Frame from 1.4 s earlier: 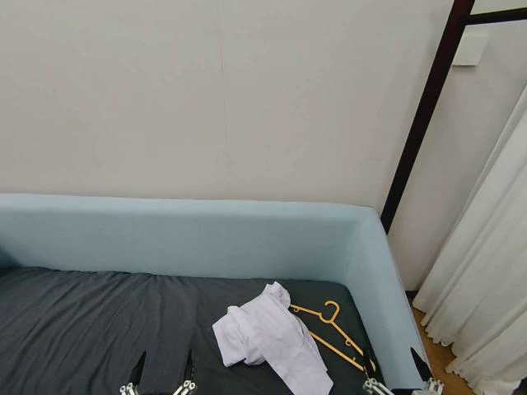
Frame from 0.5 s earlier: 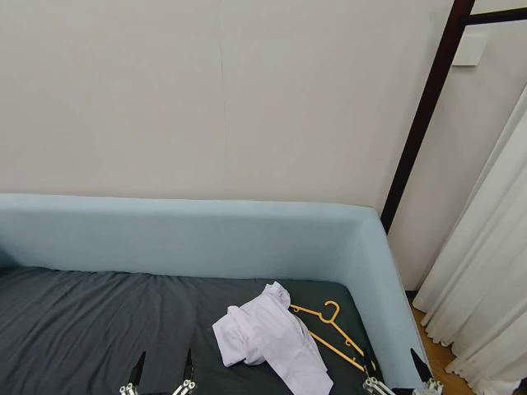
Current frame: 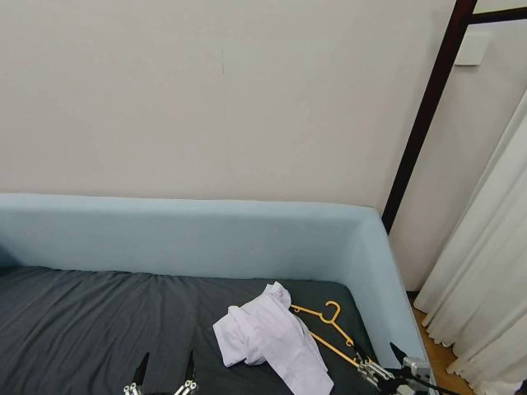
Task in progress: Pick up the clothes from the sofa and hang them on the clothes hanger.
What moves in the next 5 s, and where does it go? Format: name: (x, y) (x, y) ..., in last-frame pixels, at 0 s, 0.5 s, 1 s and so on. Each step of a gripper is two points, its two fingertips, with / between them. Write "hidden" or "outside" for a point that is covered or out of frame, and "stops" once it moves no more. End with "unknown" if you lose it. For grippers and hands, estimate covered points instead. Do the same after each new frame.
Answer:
lavender shirt: (273, 337) (273, 337) (273, 337) (273, 337) (273, 337) (273, 336) (273, 335) (266, 299) (264, 257) (237, 214) (205, 214)
robot's left gripper: (149, 356)/(189, 353) (148, 360)/(189, 357) (147, 369)/(189, 366) (144, 374)/(186, 370) (141, 377)/(184, 371) (140, 375)/(182, 368) (141, 374)/(184, 368) (145, 368)/(187, 363) (144, 364)/(186, 359) (140, 362)/(182, 356) (141, 363)/(182, 356)
robot's right gripper: (391, 346)/(357, 342) (371, 313)/(342, 317) (328, 305)/(304, 309) (299, 305)/(277, 311) (297, 315)/(279, 321) (292, 316)/(284, 318) (285, 315)/(285, 315) (279, 251)/(279, 251) (277, 166)/(277, 166) (232, 103)/(231, 103) (205, 70)/(205, 70)

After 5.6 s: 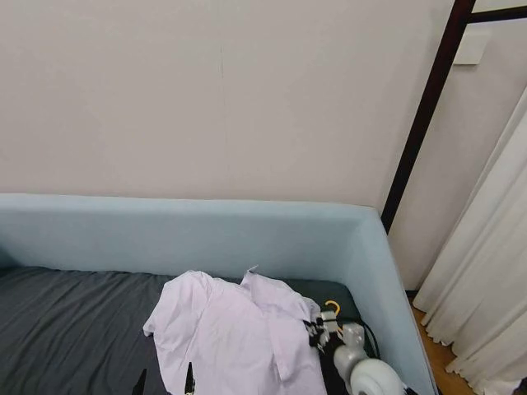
lavender shirt: (236, 339) (248, 345) (254, 348) (254, 348) (254, 348) (254, 348) (254, 348) (254, 348) (254, 348) (254, 347) (255, 343)
robot's left gripper: (146, 372)/(188, 365) (151, 368)/(191, 361) (149, 367)/(190, 362) (149, 367)/(190, 362) (149, 372)/(190, 367) (147, 382)/(188, 376) (144, 383)/(185, 376) (141, 385)/(182, 378) (142, 382)/(184, 374) (144, 380)/(185, 373) (147, 370)/(187, 365)
robot's right gripper: (303, 317)/(303, 317) (338, 393)/(337, 393) outside (363, 364)/(349, 368) (344, 325)/(316, 333) (291, 299)/(266, 306) (275, 304)/(252, 311) (274, 307)/(255, 312) (270, 313)/(264, 315) (277, 311)/(276, 311) (280, 276)/(280, 276)

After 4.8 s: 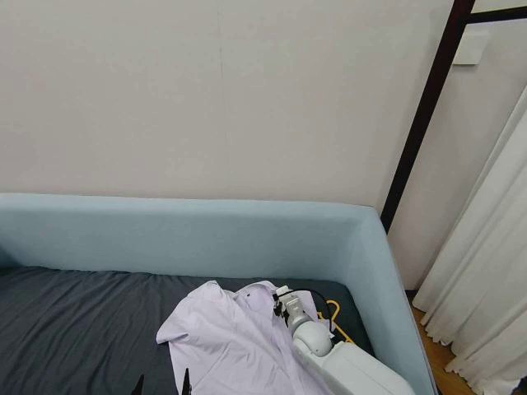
lavender shirt: (254, 346) (256, 341) (258, 336) (260, 331) (260, 329) (260, 328) (262, 328) (262, 328) (263, 325) (257, 312) (252, 294)
robot's left gripper: (144, 378)/(185, 371) (148, 355)/(188, 352) (144, 323)/(181, 321) (154, 284)/(186, 288) (185, 274)/(211, 287) (209, 270)/(230, 283) (228, 278)/(236, 284) (239, 282)/(244, 285) (243, 280)/(243, 280) (218, 256)/(218, 256) (200, 196)/(200, 196)
robot's right gripper: (278, 291)/(278, 291) (283, 260)/(283, 260) (284, 245)/(284, 245) (293, 231)/(293, 231) (292, 225)/(292, 225) (291, 224)/(291, 224) (294, 225)/(294, 225) (294, 224)/(294, 224) (297, 230)/(297, 230) (314, 226)/(314, 226) (325, 186)/(324, 186)

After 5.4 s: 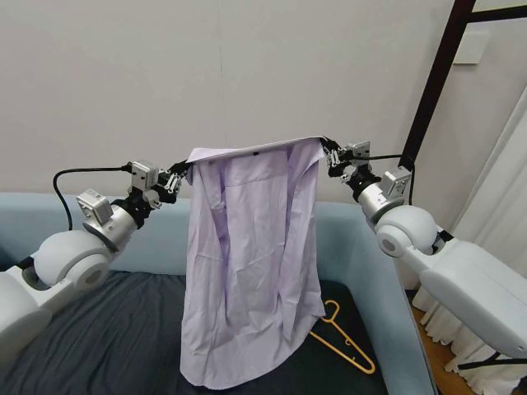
lavender shirt: (250, 259) (253, 255) (257, 276) (253, 316) (249, 334) (249, 336) stops
robot's left gripper: (186, 162)/(186, 162) (187, 173)/(187, 173) (195, 171)/(196, 171) (180, 250)/(181, 250) (176, 270)/(176, 270) (183, 282)/(183, 282) (189, 288)/(189, 288) (191, 289)/(191, 289) (195, 290)/(195, 290) stops
robot's right gripper: (326, 138)/(326, 138) (329, 150)/(328, 150) (337, 169)/(336, 169) (285, 253)/(285, 253) (276, 265)/(276, 265) (302, 273)/(290, 277) (332, 280)/(308, 283) (348, 310)/(325, 314) (348, 322)/(325, 328) (348, 326)/(330, 329) (343, 329)/(337, 330)

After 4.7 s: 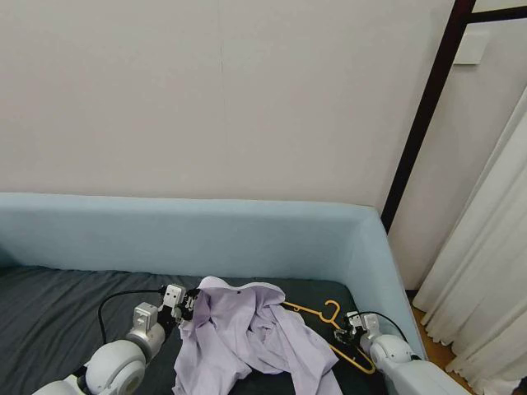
orange clothes hanger: (327, 332) (329, 328) (333, 310) (335, 276) (320, 277) (291, 302) (270, 317) (265, 311) (260, 304) (254, 300) (250, 296)
robot's left gripper: (198, 289)/(198, 289) (197, 287)/(197, 287) (198, 286)/(199, 286) (197, 286)/(198, 286) (197, 281)/(197, 281) (196, 278)/(196, 278) (198, 279)/(198, 279) (209, 285)/(210, 285) (221, 284)/(221, 284) (232, 286)/(232, 286) (250, 292)/(250, 292)
robot's right gripper: (347, 327)/(335, 329) (341, 328)/(340, 328) (346, 315)/(345, 315) (357, 275)/(356, 276) (345, 272)/(344, 273) (324, 305)/(323, 306) (304, 316)/(303, 317) (302, 306)/(301, 307) (290, 300)/(289, 301) (281, 294)/(280, 296) (279, 290)/(278, 291)

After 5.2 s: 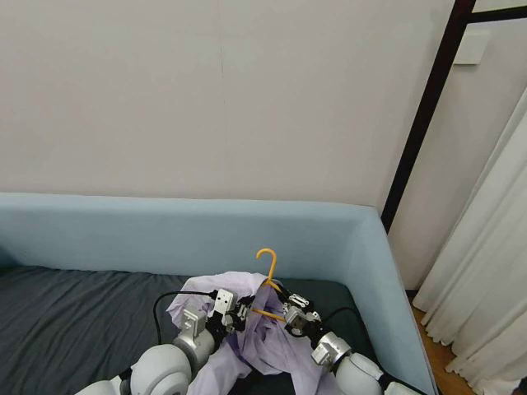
orange clothes hanger: (249, 295) (255, 292) (259, 288) (265, 295) (254, 290) (255, 288) (254, 289) (253, 290) (255, 294) (252, 293) (242, 290)
robot's left gripper: (252, 297)/(252, 297) (249, 296)/(252, 297) (234, 296)/(252, 305) (213, 262)/(239, 285) (213, 264)/(232, 289) (228, 274)/(240, 301) (236, 266)/(247, 291) (245, 281)/(249, 291) (244, 292)/(244, 293) (240, 298)/(240, 298) (233, 296)/(234, 297)
robot's right gripper: (280, 287)/(279, 288) (279, 288)/(278, 289) (287, 280)/(286, 282) (290, 285)/(289, 286) (279, 280)/(278, 282) (280, 278)/(280, 279) (280, 277)/(279, 279) (276, 278)/(275, 280) (274, 280)/(274, 281) (272, 281)/(265, 291) (288, 286)/(269, 311)

